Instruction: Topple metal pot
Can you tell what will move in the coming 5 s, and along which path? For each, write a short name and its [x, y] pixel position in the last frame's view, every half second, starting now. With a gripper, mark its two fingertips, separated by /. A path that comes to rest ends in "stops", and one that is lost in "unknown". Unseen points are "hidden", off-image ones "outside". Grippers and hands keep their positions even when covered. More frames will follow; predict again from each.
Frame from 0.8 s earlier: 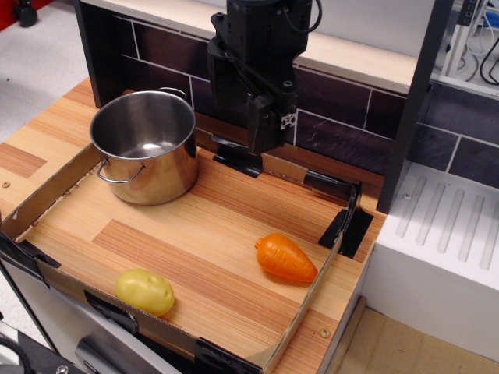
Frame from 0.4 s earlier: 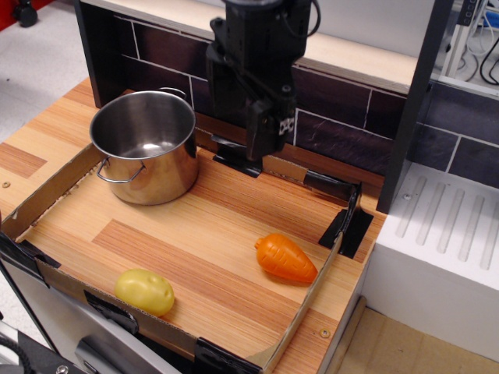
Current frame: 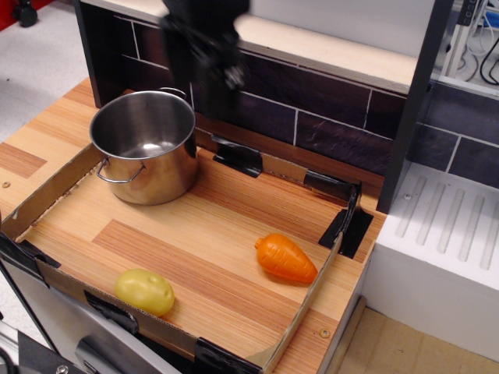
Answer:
metal pot: [146, 146] [146, 146] [146, 146] [146, 146] [146, 148] [146, 147] [145, 136] [144, 125] [140, 130] [139, 139] [140, 145]
black robot gripper: [182, 84]/[216, 119] [157, 84]/[189, 118] [133, 83]/[163, 118] [109, 83]/[136, 117] [115, 102]/[133, 123] [129, 120]/[136, 129] [138, 116]/[145, 125] [146, 112]/[153, 120] [140, 118]/[145, 126] [128, 117]/[143, 138] [120, 113]/[145, 146]

